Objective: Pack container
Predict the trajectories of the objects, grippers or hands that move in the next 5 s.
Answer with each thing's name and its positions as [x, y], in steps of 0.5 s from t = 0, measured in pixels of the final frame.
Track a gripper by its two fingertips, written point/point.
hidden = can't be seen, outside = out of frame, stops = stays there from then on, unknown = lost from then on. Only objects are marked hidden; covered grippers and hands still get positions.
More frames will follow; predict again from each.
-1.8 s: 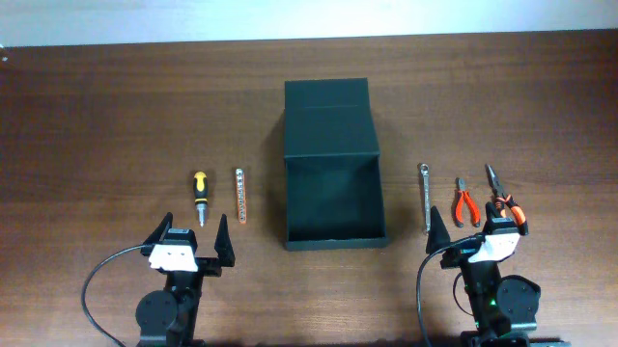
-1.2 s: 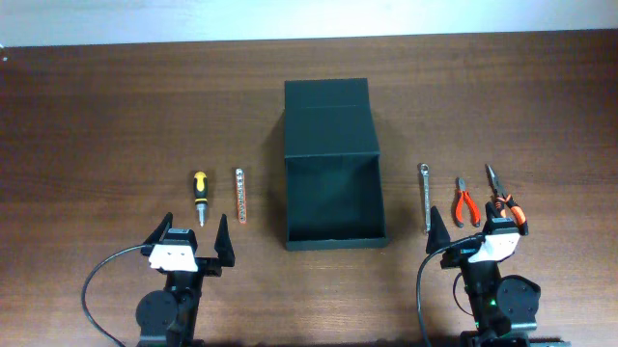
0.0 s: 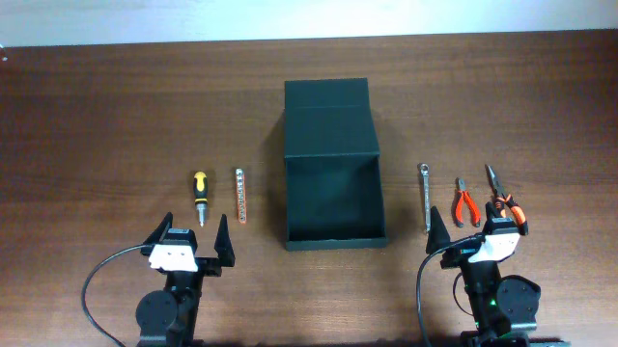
robot's right gripper: [435, 209]/[485, 205] [435, 209]/[485, 205] [441, 204]/[490, 202] [451, 139]/[506, 144] [427, 159]/[475, 164] [421, 165]/[467, 170] [421, 167]/[467, 169] [417, 191]/[464, 191] [422, 203]/[473, 200] [415, 167]/[464, 166] [413, 172]/[459, 173]

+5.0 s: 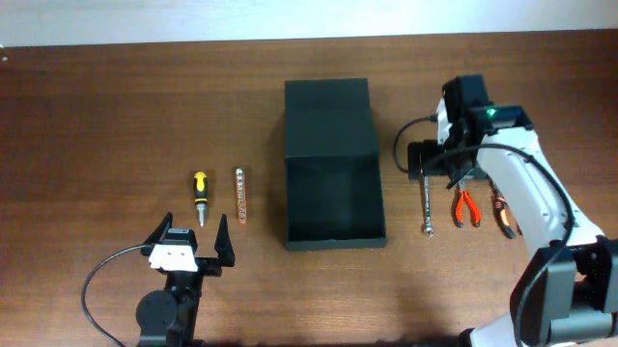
robot's right gripper: [413, 172]/[459, 173] [408, 189]/[453, 190] [405, 194]/[447, 195] [408, 194]/[450, 194] [407, 190]/[449, 190] [405, 188]/[448, 188] [405, 190]/[447, 191] [404, 193]/[446, 193] [407, 191]/[443, 192] [417, 192]/[432, 192] [422, 192]/[428, 192]

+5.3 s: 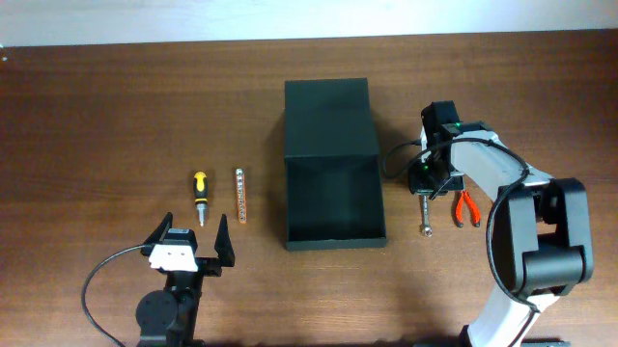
silver wrench: [425, 200] [435, 182] [451, 133] [424, 136] [384, 154] [377, 175] [367, 180] [367, 192] [367, 200] stops
robot's right gripper: [424, 192]/[425, 192] [433, 184]/[433, 184] [453, 112]/[453, 112] [400, 124]/[401, 124] [377, 140]/[378, 140] [375, 163]/[375, 163] [365, 168]/[366, 168] [365, 180]/[366, 180] [366, 188]/[366, 188] stops

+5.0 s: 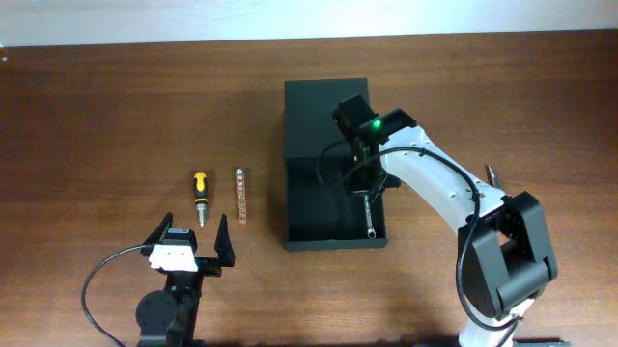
silver wrench: [367, 202] [365, 201] [366, 206] [365, 206] [365, 206] [361, 209] [356, 208] [350, 207] stops
robot's right gripper: [365, 190]/[365, 190] [363, 188]/[364, 188] [364, 193]/[365, 193] [364, 193]/[364, 193] [363, 193]/[364, 192] [362, 196]/[365, 196] [360, 199]/[370, 198] [333, 158]/[379, 151] [422, 112]/[479, 113] [506, 134]/[573, 148] [478, 179]/[534, 191]

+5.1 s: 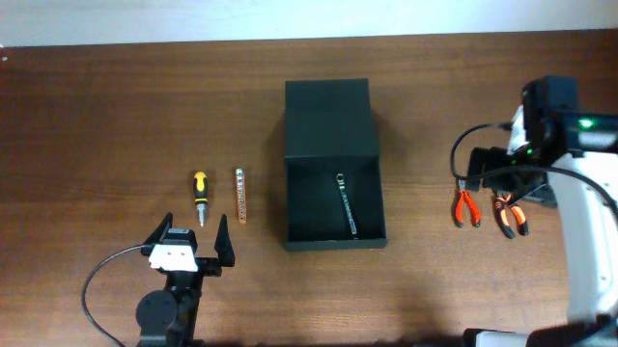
robot's right gripper: [470, 186]/[524, 198] [442, 197]/[488, 206] [432, 198]/[476, 204] [426, 200]/[470, 203] [425, 201]/[468, 204] [425, 198]/[468, 201] [425, 199]/[468, 202] [429, 199]/[472, 202] [429, 202]/[472, 204] [428, 208]/[471, 211] [428, 209]/[471, 212]

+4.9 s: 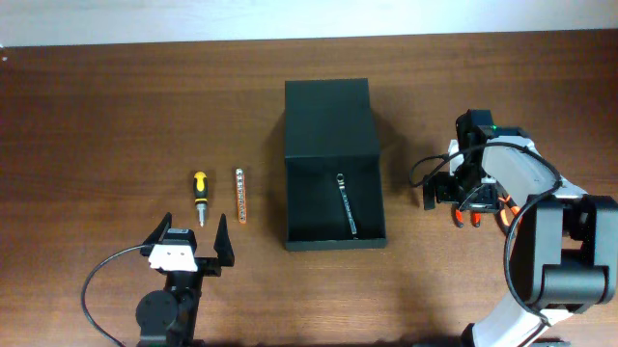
small red-handled pliers: [466, 203] [467, 203] [467, 203] [467, 203] [462, 203] [459, 203] [457, 201] [459, 193] [464, 154] [455, 121] hidden
robot's right gripper: [428, 209]/[471, 212] [427, 211]/[470, 214] [426, 211]/[469, 214] [434, 211]/[461, 213] [440, 211]/[455, 212] [443, 211]/[452, 211] [447, 211]/[449, 211] [448, 204]/[449, 204] [460, 161]/[460, 161] [419, 135]/[419, 135] [327, 175]/[328, 174]

